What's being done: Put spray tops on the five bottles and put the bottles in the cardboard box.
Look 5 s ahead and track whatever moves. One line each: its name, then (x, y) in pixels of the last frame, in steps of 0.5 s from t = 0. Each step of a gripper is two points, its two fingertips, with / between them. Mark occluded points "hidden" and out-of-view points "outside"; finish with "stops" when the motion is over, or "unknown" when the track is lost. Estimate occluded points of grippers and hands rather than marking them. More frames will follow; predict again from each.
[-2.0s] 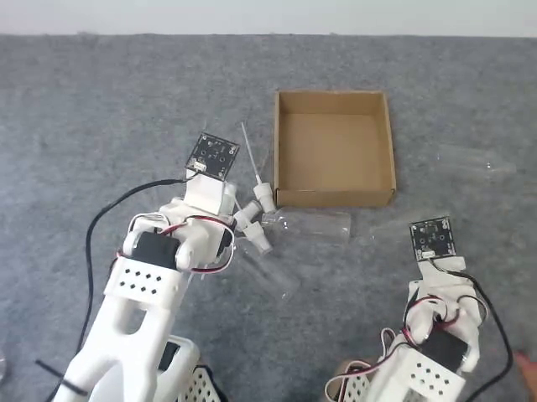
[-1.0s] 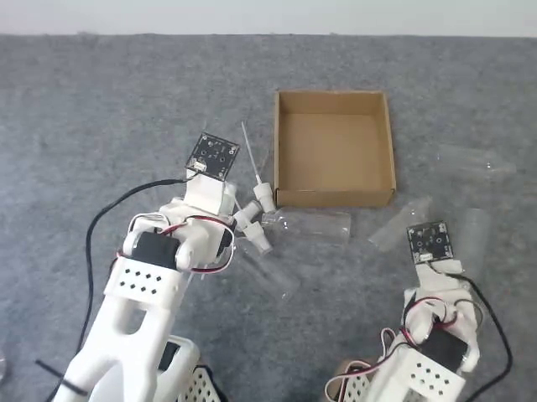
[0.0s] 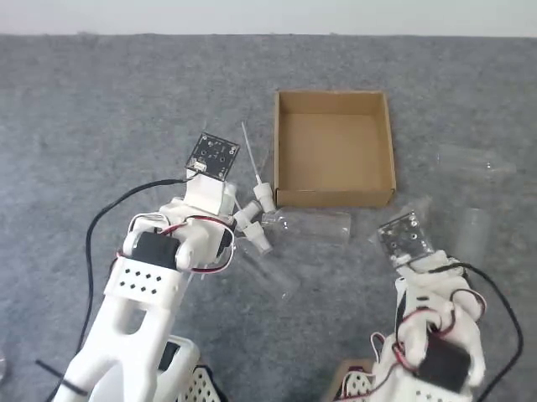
clear plastic bottle: (472, 244) (472, 244) (472, 244) (472, 244) (472, 244) (472, 244) (469, 245) (463, 250) (463, 250) (462, 253) (460, 258)
right gripper: (415, 295)/(424, 291) (428, 290)/(437, 284) (461, 254)/(468, 234) (470, 264)/(472, 232) (473, 259)/(480, 227) (485, 256)/(503, 231) (481, 257)/(506, 236) (449, 264)/(474, 240) (452, 251)/(471, 223) (456, 255)/(462, 223) (460, 264)/(451, 228)

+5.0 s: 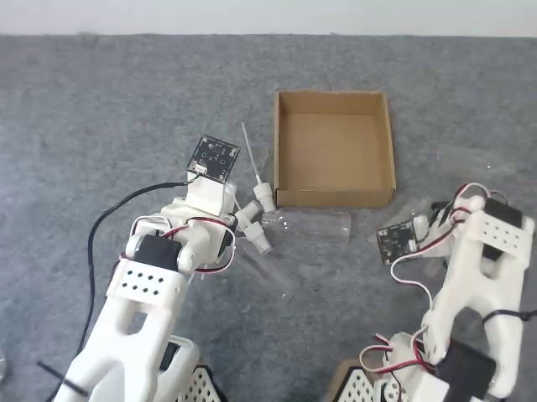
clear plastic bottle: (460, 258) (467, 266) hidden hidden hidden hidden hidden hidden hidden hidden hidden
left gripper: (200, 228)/(210, 231) (200, 228)/(210, 231) (200, 228)/(210, 231) (200, 228)/(210, 231) (200, 228)/(210, 231) (200, 228)/(210, 231) (172, 219)/(197, 223) (162, 214)/(191, 218) (164, 210)/(190, 214) (165, 207)/(190, 211) (164, 204)/(186, 208)
right gripper: (460, 264)/(451, 228) (461, 273)/(469, 240) (457, 277)/(485, 253) (456, 272)/(486, 250) (454, 282)/(476, 255) (449, 293)/(467, 267) (461, 267)/(491, 255) (465, 256)/(499, 248) (464, 255)/(495, 246) (464, 253)/(491, 244) (460, 254)/(486, 244)

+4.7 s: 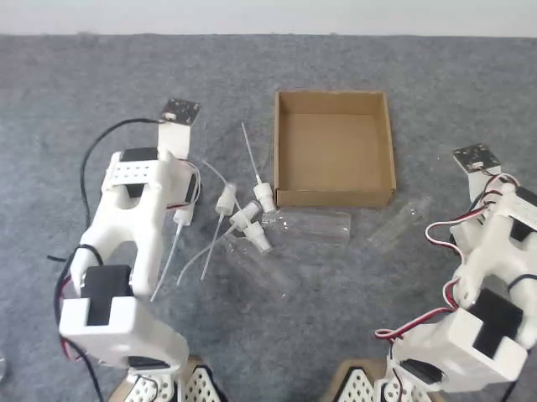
clear plastic bottle: hidden hidden hidden hidden hidden hidden (258, 223) (232, 235) (221, 244) (222, 242) (228, 243)
white spray top with tube: (177, 234) hidden hidden hidden hidden hidden (100, 166) (85, 156) (126, 122) (152, 126) (179, 137)
left gripper: (166, 205)/(190, 209) (163, 203)/(184, 207) (161, 201)/(178, 204) (158, 199)/(172, 202) (140, 177)/(157, 178) (122, 154)/(143, 155) (84, 145)/(113, 142) (65, 131)/(102, 123) (106, 99)/(138, 90) (132, 103)/(160, 93) (162, 116)/(188, 108)
right gripper: (463, 253)/(489, 243) (458, 255)/(484, 244) (454, 257)/(479, 245) (449, 259)/(473, 246) (374, 244)/(400, 228) (299, 229)/(327, 210) (239, 225)/(267, 202) (208, 239)/(234, 212) (192, 244)/(220, 219) (194, 240)/(223, 215) (201, 244)/(230, 218)

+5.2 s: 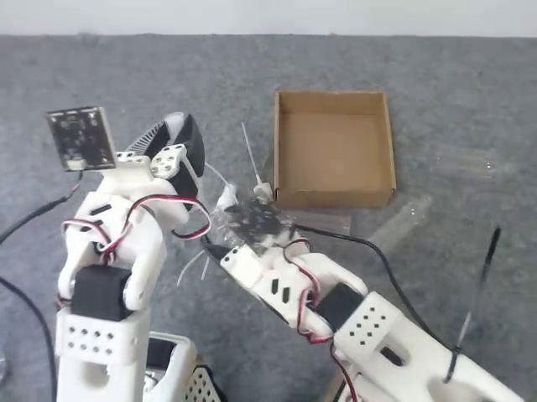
clear plastic bottle: (232, 237) (240, 232) (239, 230) (241, 231) (242, 232) (263, 214) (259, 198) (254, 183) (278, 145) (298, 117) (304, 113)
white spray top with tube: (181, 141) (222, 162) (227, 192) (229, 196) (231, 199) (256, 178) (252, 163) (249, 147) (273, 109) (299, 84) (306, 84)
left gripper: (165, 121)/(190, 114) (208, 137)/(236, 136) (173, 122)/(198, 126) (193, 145)/(213, 149) (206, 156)/(223, 162) (158, 157)/(177, 158) (176, 167)/(206, 182) (195, 178)/(235, 205) (196, 183)/(241, 197) (185, 178)/(202, 183) (180, 177)/(185, 178)
right gripper: (202, 239)/(236, 214) (211, 226)/(238, 198) (210, 219)/(242, 196) (212, 222)/(243, 198) (214, 224)/(243, 199) (235, 203)/(272, 184) (228, 186)/(268, 169) (221, 169)/(265, 153) (243, 127)/(291, 117) (272, 92)/(312, 88) (286, 88)/(320, 85)

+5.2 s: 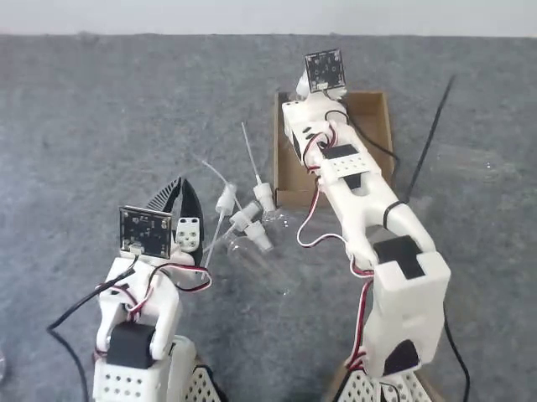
clear plastic bottle: (304, 117) (302, 117) (296, 110) (296, 108) (299, 109) (299, 115) (299, 120) stops
white spray top with tube: (305, 90) (302, 92) (291, 77) (291, 73) (296, 75) (297, 82) (299, 89) (300, 93) hidden (299, 93) (299, 93)
right gripper: (288, 95)/(320, 90) (280, 87)/(317, 85) (278, 77)/(313, 76) (280, 74)/(314, 74) (282, 73)/(317, 74) (281, 75)/(319, 75) (280, 76)/(322, 76) (279, 77)/(323, 77) (284, 44)/(328, 43) (411, 88)/(457, 90) (472, 134)/(508, 150)

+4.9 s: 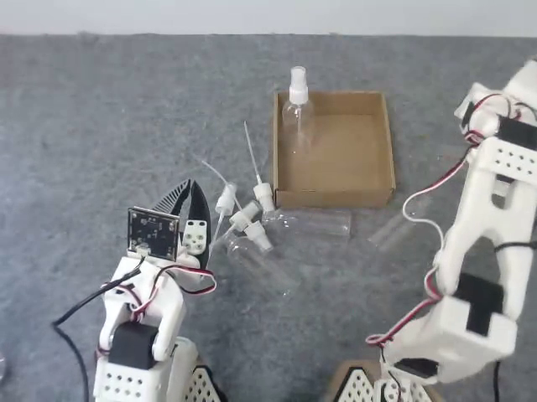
clear plastic bottle: (474, 162) (474, 162) (457, 170) (440, 178) (451, 181) (463, 185) (475, 188) (469, 225) (469, 243) stops
right gripper: (474, 131)/(512, 146) (466, 147)/(495, 168) (469, 160)/(501, 174) (472, 172)/(507, 180) (468, 180)/(503, 184) (465, 188)/(499, 188) (461, 197)/(495, 192) (473, 231)/(496, 212) (481, 255)/(493, 227) (493, 246)/(505, 218) (445, 230)/(482, 225)

